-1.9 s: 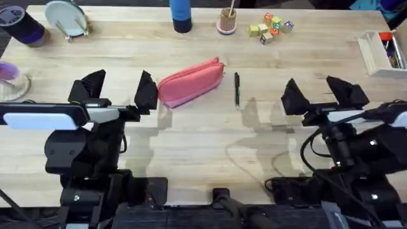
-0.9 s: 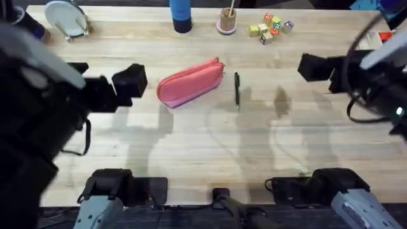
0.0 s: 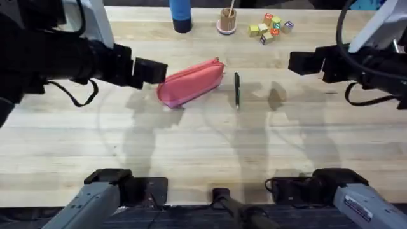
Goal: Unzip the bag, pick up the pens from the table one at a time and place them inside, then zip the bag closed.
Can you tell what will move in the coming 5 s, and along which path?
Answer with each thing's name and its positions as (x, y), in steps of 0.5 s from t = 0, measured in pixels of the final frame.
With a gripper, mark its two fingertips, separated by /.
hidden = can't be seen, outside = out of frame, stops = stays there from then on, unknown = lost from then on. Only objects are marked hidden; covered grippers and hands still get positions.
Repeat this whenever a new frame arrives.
robot's left gripper: (125, 60)/(159, 69) (143, 65)/(170, 86) (145, 67)/(170, 89) (153, 79)/(174, 95) (160, 81)/(176, 92) (168, 86)/(168, 86) stops
robot's right gripper: (295, 55)/(330, 51) (295, 52)/(331, 48) (295, 52)/(331, 47) (295, 52)/(331, 47) (295, 52)/(331, 47) (281, 57)/(313, 49) (265, 40)/(290, 31) (251, 39)/(268, 34) (241, 44)/(257, 41) (228, 51)/(243, 49) (221, 56)/(235, 60)

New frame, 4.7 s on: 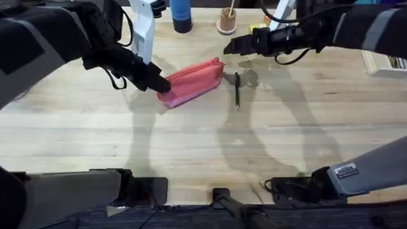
robot's right gripper: (226, 50)/(241, 51) (214, 58)/(229, 61) (205, 58)/(220, 62) (206, 57)/(216, 61) (211, 59)/(212, 59) (211, 56)/(211, 56) (209, 53)/(209, 53) (204, 53)/(204, 53) (193, 60)/(193, 60) (175, 73)/(175, 72) (167, 77)/(177, 64)

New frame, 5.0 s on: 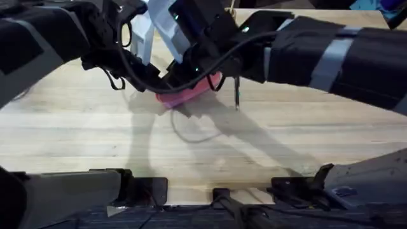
robot's left gripper: (167, 87)/(167, 87) (167, 86)/(167, 86) (160, 79)/(178, 93) (142, 61)/(166, 81) (118, 44)/(156, 78) (115, 49)/(155, 85) (108, 34)/(155, 73) (121, 41)/(160, 71) stops
robot's right gripper: (167, 77)/(177, 64) (175, 72)/(197, 44) (196, 50)/(196, 50) (198, 40)/(198, 40) (200, 32)/(200, 32) (193, 59)/(193, 59) (193, 65)/(193, 65) (194, 73)/(194, 73) (193, 78)/(193, 78) (196, 89)/(191, 67) (197, 91)/(192, 63)

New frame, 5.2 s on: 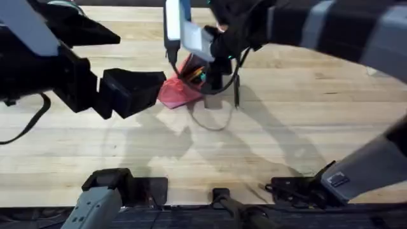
black pen: (237, 90) (237, 90) (237, 90) (237, 90) (237, 90) (237, 90) (237, 90) (237, 90) (238, 90) (239, 89) (240, 68)
robot's right gripper: (200, 85)/(199, 56) (226, 72)/(238, 40) (231, 66)/(255, 44) (229, 62)/(258, 48) (232, 61)/(262, 54) (230, 71)/(258, 66) (226, 79)/(252, 74) (226, 82)/(250, 79) (235, 82)/(243, 80) (240, 80)/(240, 80) (240, 58)/(240, 58)

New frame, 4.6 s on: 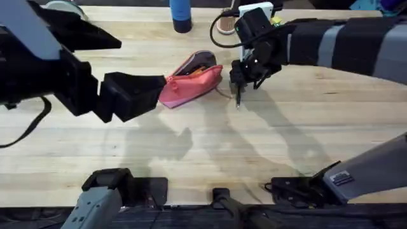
black pen: (239, 89) (240, 63) (224, 48) (205, 47) (196, 59) hidden hidden hidden hidden hidden hidden
robot's left gripper: (122, 44)/(160, 74) (122, 44)/(161, 74) (122, 44)/(161, 74) (122, 44)/(160, 74) (122, 44)/(161, 74) (122, 44)/(160, 74) (122, 44)/(161, 74) (122, 44)/(161, 74) (122, 44)/(161, 74) (122, 44)/(161, 74) (112, 38)/(155, 76)
robot's right gripper: (240, 80)/(240, 80) (241, 52)/(241, 52) (223, 30)/(223, 30) (196, 38)/(196, 38) (188, 66)/(188, 66) (190, 67)/(190, 67) (190, 72)/(190, 72) (183, 79)/(183, 79) (190, 92)/(174, 65) (191, 94)/(176, 68) (194, 94)/(178, 67)

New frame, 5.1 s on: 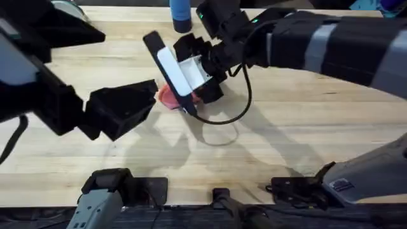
robot's left gripper: (106, 37)/(151, 78) (99, 42)/(143, 86) (116, 54)/(150, 92) (125, 67)/(155, 96) (108, 74)/(142, 93) (126, 89)/(153, 112) (144, 101)/(162, 124) (141, 97)/(159, 119) stops
robot's right gripper: (194, 92)/(179, 64) (191, 81)/(185, 46) (188, 73)/(189, 33) (186, 71)/(191, 33) (186, 71)/(191, 33) (185, 71)/(192, 34) (181, 69)/(196, 37) (164, 75)/(188, 58) (160, 86)/(188, 76) (148, 105)/(180, 91) (147, 100)/(179, 91)

